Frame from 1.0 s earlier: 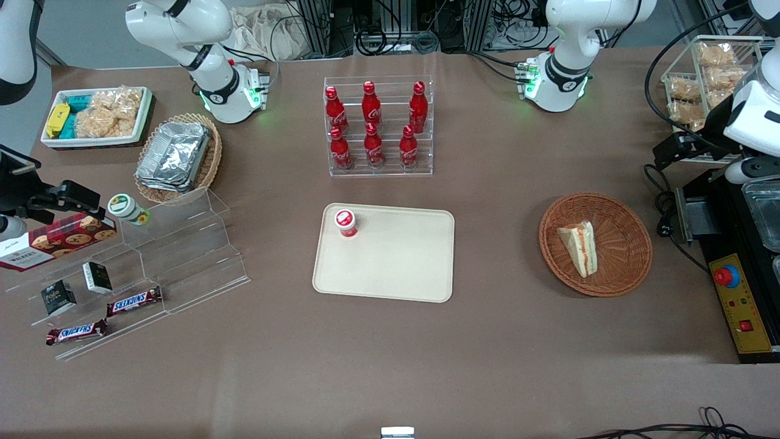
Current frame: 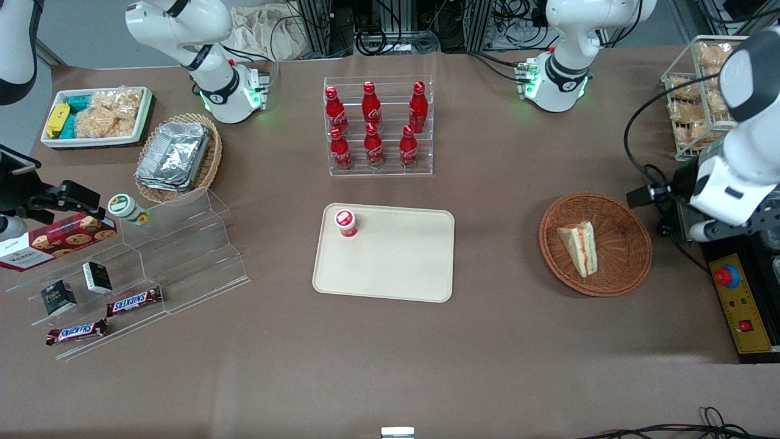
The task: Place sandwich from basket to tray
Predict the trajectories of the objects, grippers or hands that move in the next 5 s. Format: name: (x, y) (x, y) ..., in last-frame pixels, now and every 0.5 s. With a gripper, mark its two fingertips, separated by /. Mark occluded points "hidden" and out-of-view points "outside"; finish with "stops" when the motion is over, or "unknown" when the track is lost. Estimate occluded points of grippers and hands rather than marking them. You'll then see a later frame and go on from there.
wrapped triangular sandwich: (579, 248) (579, 248) (579, 248) (577, 250) (576, 251) (560, 235) (541, 214) (522, 192) hidden hidden hidden
gripper: (633, 211)/(676, 201) (604, 235)/(640, 224) (583, 244)/(615, 232) (565, 248)/(595, 238) (568, 247)/(585, 241) (591, 241)/(603, 238) (595, 208)/(610, 205) (528, 168)/(544, 165) (462, 200)/(476, 198) (423, 242)/(435, 240) (418, 247)/(430, 244)

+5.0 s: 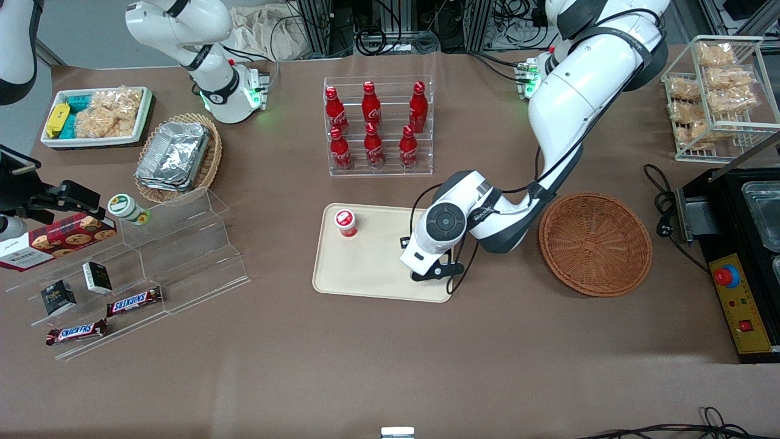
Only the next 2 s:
gripper: (418, 247)/(431, 244) (411, 264)/(443, 252) (475, 258)/(510, 235) (544, 258)/(580, 233) (631, 245)/(674, 230)

